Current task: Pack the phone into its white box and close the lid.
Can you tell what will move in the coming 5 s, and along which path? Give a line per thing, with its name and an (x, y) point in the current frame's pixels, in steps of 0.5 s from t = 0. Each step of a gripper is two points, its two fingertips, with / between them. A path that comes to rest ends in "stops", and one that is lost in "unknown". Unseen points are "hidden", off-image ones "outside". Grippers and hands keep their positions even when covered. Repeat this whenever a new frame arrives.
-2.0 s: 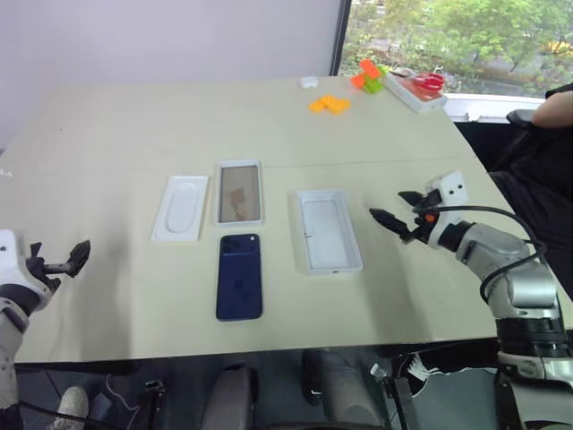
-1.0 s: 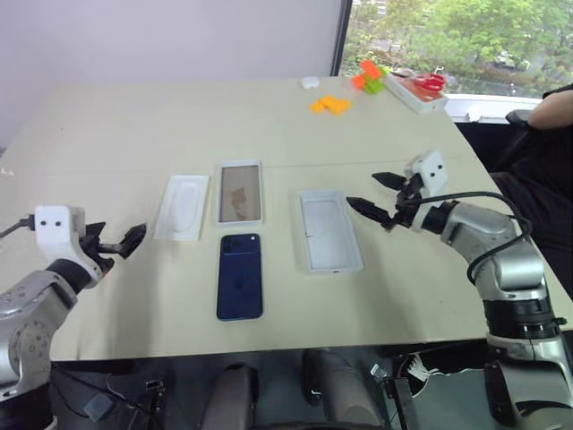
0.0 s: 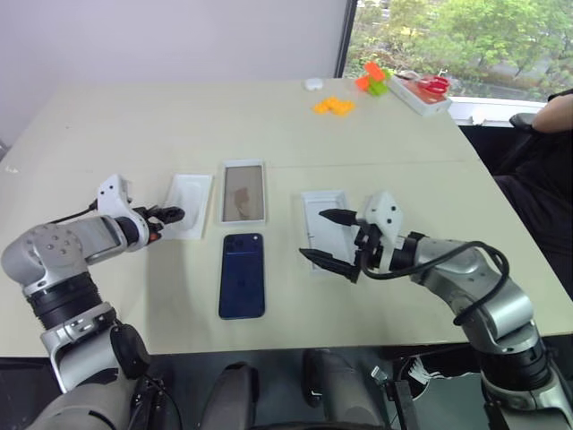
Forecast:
white moulded insert tray: (186, 207) (177, 202) (194, 176) (239, 184) (244, 185) (248, 186) (250, 187) (248, 190) stops
left gripper: (184, 212)/(177, 219) (164, 216)/(162, 219) (179, 189)/(177, 194) (225, 194)/(223, 199) (230, 195)/(228, 199) (234, 195)/(233, 199) (233, 194)/(231, 198) (210, 187)/(207, 192) (187, 180)/(184, 186) (239, 185)/(237, 188) (246, 182)/(244, 185)
right gripper: (299, 249)/(318, 213) (292, 252)/(311, 213) (291, 253)/(309, 214) (291, 252)/(309, 214) (292, 251)/(310, 213) (292, 249)/(312, 213) (293, 248)/(312, 212) (292, 246)/(312, 211) (292, 245)/(312, 210) stops

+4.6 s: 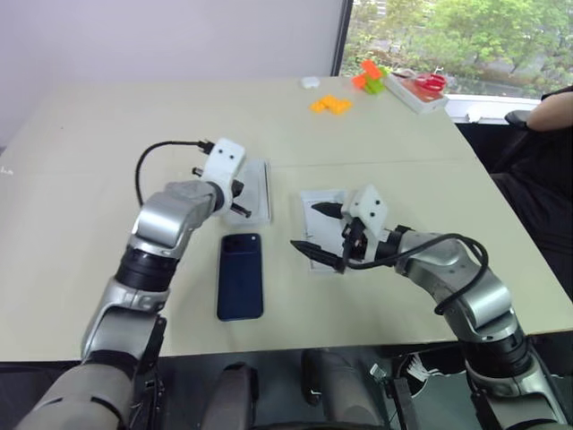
left gripper: (244, 185)/(242, 188) (246, 181)/(244, 184) (249, 177)/(247, 181) (229, 172)/(226, 177) (212, 221)/(207, 226) (203, 263)/(198, 269) (228, 276)/(221, 282) (243, 278)/(228, 286) (251, 277)/(235, 287) (240, 284)/(231, 291) (230, 286)/(227, 292)
right gripper: (290, 242)/(311, 206) (290, 242)/(311, 206) (291, 242)/(311, 207) (289, 244)/(307, 213) (283, 252)/(293, 228) (277, 260)/(280, 245) (273, 270)/(274, 266) (262, 278)/(264, 274) (256, 279)/(258, 276) (255, 278)/(257, 275) (255, 272)/(257, 268)

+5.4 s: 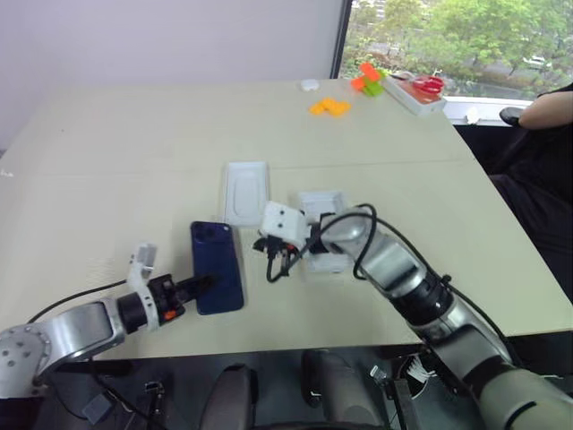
white moulded insert tray: (246, 193) (246, 193) (251, 197) (269, 235) (275, 239) stops
white box base: (246, 193) (246, 193) (251, 199) (269, 236) (275, 241) stops
dark blue phone: (217, 267) (177, 262) (176, 257) (191, 234) (228, 218) (266, 224) (269, 229) (271, 235) (274, 240) stops
left gripper: (217, 279)/(214, 284) (183, 271)/(181, 277) (179, 271)/(177, 277) (199, 243)/(197, 249) (228, 231)/(226, 236) (267, 235)/(263, 240) (270, 235)/(262, 241) (273, 235)/(260, 242) (266, 236)/(252, 241) (186, 198)/(149, 195) (200, 226)/(194, 223)
right gripper: (252, 247)/(254, 245) (244, 236)/(245, 233) (250, 233)/(252, 230) (269, 275)/(271, 268) (279, 273)/(283, 241) (299, 262)/(304, 233) (298, 264)/(303, 234) (298, 265)/(303, 235) (296, 266)/(302, 236) (296, 253)/(301, 225) (302, 235)/(304, 232)

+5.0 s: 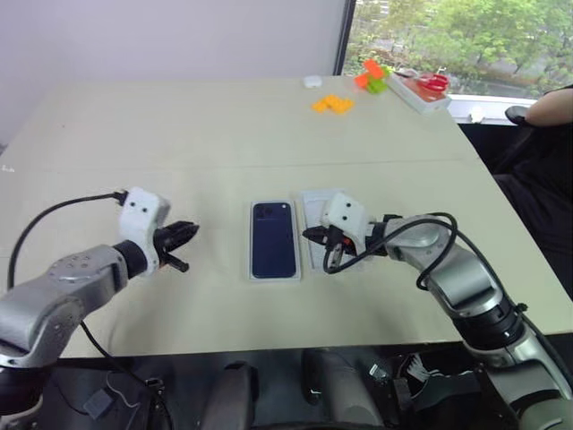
white moulded insert tray: (275, 239) (275, 239) (275, 239) (275, 239) (275, 239) (275, 239) (275, 239) (274, 239) (282, 239) (306, 242) (317, 245)
white box base: (275, 241) (275, 241) (275, 241) (275, 241) (275, 241) (275, 241) (275, 241) (274, 240) (282, 240) (306, 243) (317, 245)
dark blue phone: (274, 240) (274, 240) (274, 240) (274, 240) (274, 240) (274, 240) (274, 240) (273, 239) (282, 239) (306, 242) (317, 245)
white box lid with phone picture: (329, 231) (329, 231) (329, 231) (329, 231) (329, 231) (329, 231) (330, 231) (332, 230) (339, 229) (355, 227) (364, 226)
left gripper: (200, 226)/(194, 223) (218, 240)/(214, 237) (222, 245)/(218, 241) (228, 241)/(225, 238) (237, 241)/(233, 238) (242, 240)/(238, 238) (245, 242)/(241, 239) (246, 240)/(243, 238) (258, 240)/(255, 238) (282, 244)/(278, 242) (292, 247)/(288, 245)
right gripper: (302, 235)/(304, 232) (304, 231)/(306, 228) (302, 234)/(304, 229) (301, 231)/(303, 227) (295, 236)/(297, 232) (291, 239)/(293, 236) (299, 237)/(300, 233) (296, 241)/(298, 237) (299, 244)/(302, 241) (323, 242)/(326, 238) (335, 243)/(338, 239)

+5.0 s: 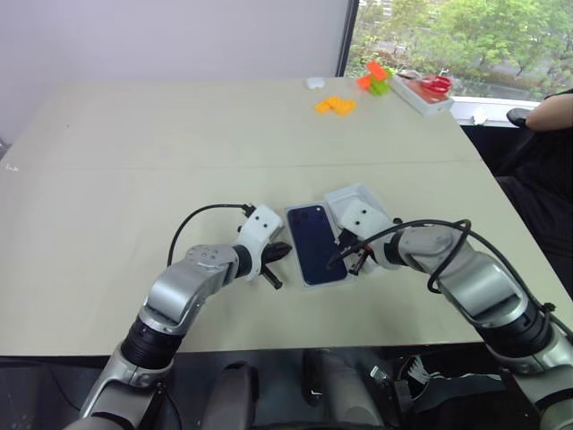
dark blue phone: (317, 245) (313, 245) (313, 245) (313, 246) (313, 247) (306, 247) (305, 247) (309, 246) stops
white box lid with phone picture: (364, 226) (362, 226) (362, 226) (339, 221) (282, 212) (250, 218) (267, 236) (289, 237) (290, 237) (291, 237) (302, 237)
left gripper: (292, 247)/(288, 245) (261, 242)/(257, 239) (268, 262)/(265, 260) (259, 261)/(256, 259) (229, 233)/(226, 231) (217, 217)/(214, 214) (249, 217)/(246, 215) (276, 222)/(273, 219) (270, 235)/(267, 232) (264, 247)/(261, 245) (275, 252)/(272, 250)
right gripper: (335, 243)/(338, 239) (335, 244)/(339, 236) (341, 249)/(357, 236) (327, 244)/(341, 236) (284, 228)/(292, 228) (256, 220)/(261, 227) (276, 218)/(281, 229) (319, 204)/(322, 209) (319, 216)/(321, 217) (319, 228)/(321, 225) (324, 225)/(326, 222)

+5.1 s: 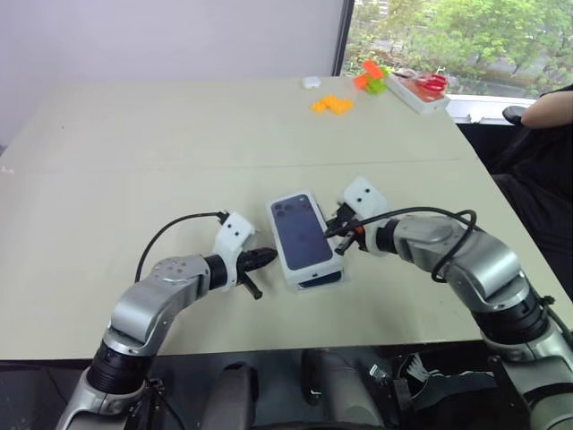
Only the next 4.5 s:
white box lid with phone picture: (304, 236) (309, 238) (312, 241) (313, 242) (313, 244) (313, 243) (313, 246) stops
left gripper: (278, 254)/(275, 251) (284, 254)/(281, 251) (286, 255)/(283, 252) (287, 257)/(284, 254) (287, 258)/(284, 255) (286, 257)/(284, 255) (285, 259)/(282, 256) (280, 251)/(277, 249) (286, 220)/(283, 218) (233, 200)/(229, 198)
right gripper: (325, 225)/(327, 221) (332, 228)/(333, 225) (335, 234)/(337, 230) (338, 238)/(339, 234) (337, 238)/(339, 235) (337, 238)/(338, 234) (339, 240)/(341, 237) (344, 252)/(346, 249) (331, 271)/(333, 268) (350, 221)/(352, 219)

